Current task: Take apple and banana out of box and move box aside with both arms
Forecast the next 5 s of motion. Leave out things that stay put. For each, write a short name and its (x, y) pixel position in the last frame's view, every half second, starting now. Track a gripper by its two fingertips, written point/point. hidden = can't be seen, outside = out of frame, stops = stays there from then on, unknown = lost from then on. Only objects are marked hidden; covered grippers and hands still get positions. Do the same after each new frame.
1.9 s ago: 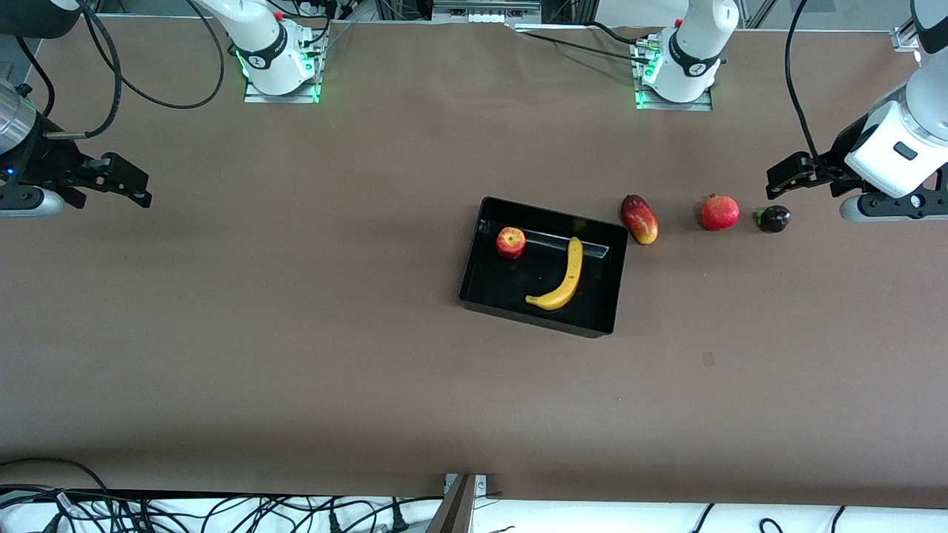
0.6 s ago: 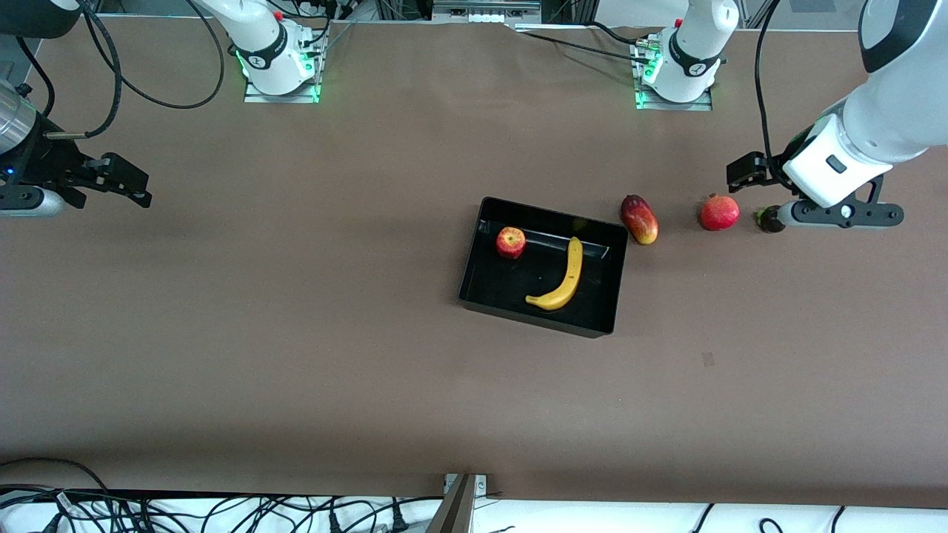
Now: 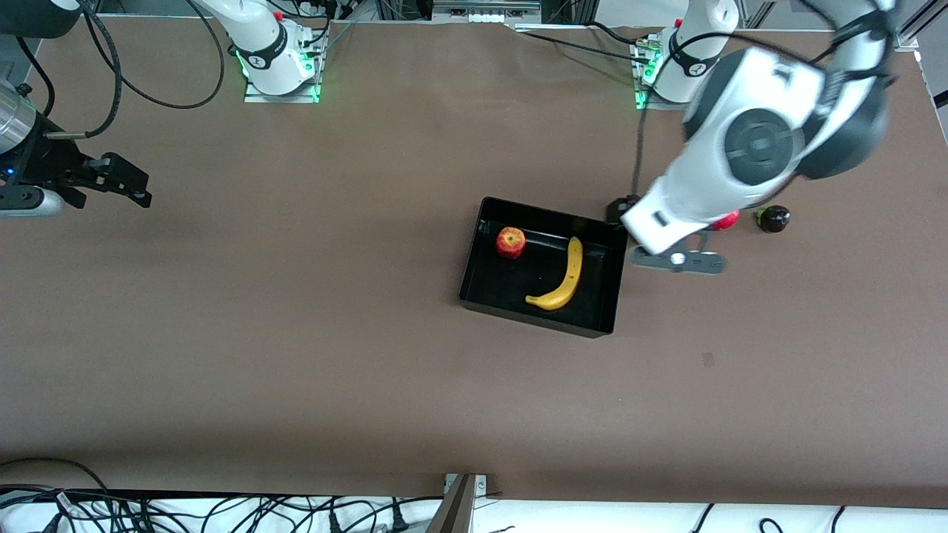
small red-yellow apple: (511, 241) (511, 241) hidden hidden hidden hidden hidden (701, 274) (687, 282) stops
robot's left gripper: (617, 225)/(668, 230) (529, 229)/(572, 239) (502, 248)/(540, 257) (493, 240)/(531, 247) (497, 239)/(529, 245) (504, 242)/(531, 246) (579, 253)/(611, 253) (688, 271)/(719, 277) (673, 277)/(700, 285) (674, 277)/(714, 289) (644, 270)/(688, 287)

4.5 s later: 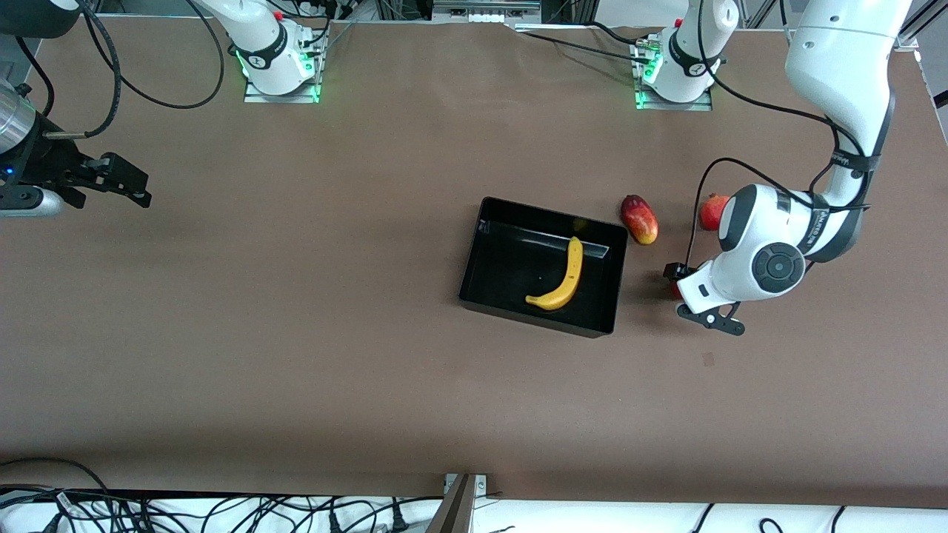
yellow banana: (564, 281) (564, 281) (564, 281) (564, 281) (562, 280) (561, 279) (562, 274) (609, 271) (717, 294) (735, 306) (753, 317)
robot's left gripper: (674, 277)/(713, 289) (645, 270)/(688, 288) (552, 261)/(592, 276) (546, 270)/(582, 285) (546, 269)/(580, 284) (551, 275)/(571, 284) (562, 273)/(575, 279) (588, 263)/(604, 267) (739, 293)/(755, 297) (755, 317)/(771, 322) (749, 307)/(791, 322)

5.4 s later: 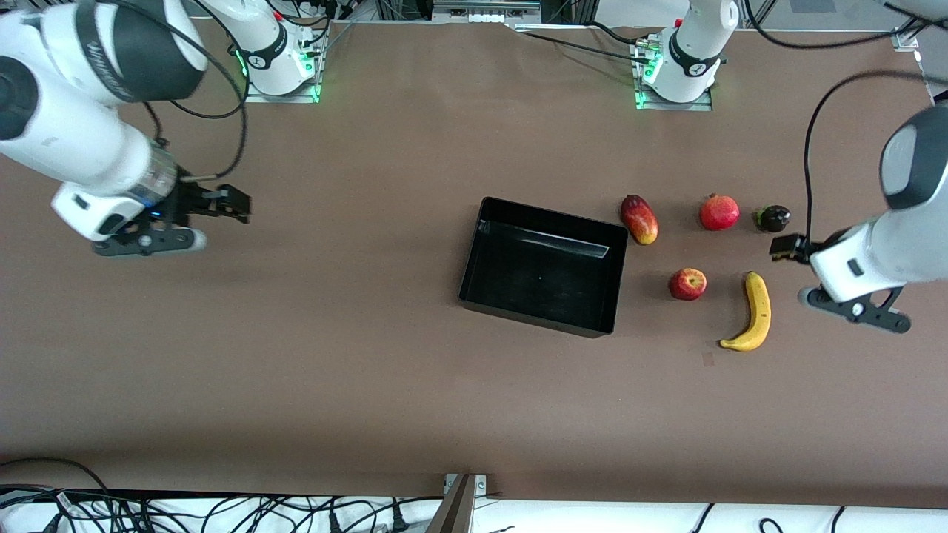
black rectangular box: (544, 266) (544, 266) (544, 266) (544, 266) (530, 269) (445, 272) (338, 270) (302, 264) stops
robot's left gripper: (777, 258)/(831, 275) (808, 212)/(867, 212) (811, 194)/(869, 192) (809, 193)/(867, 191) (807, 190)/(864, 189) (784, 181)/(843, 183) (787, 177)/(846, 179) (786, 176)/(845, 178) (790, 176)/(850, 178) stops
robot's right gripper: (186, 222)/(241, 218) (341, 235)/(388, 242) (433, 241)/(471, 254) (459, 237)/(492, 249) (462, 251)/(466, 252) (368, 264)/(370, 264) (243, 270)/(246, 270) (222, 259)/(224, 259) (222, 254)/(232, 254) (187, 252)/(230, 251) (142, 221)/(193, 215)

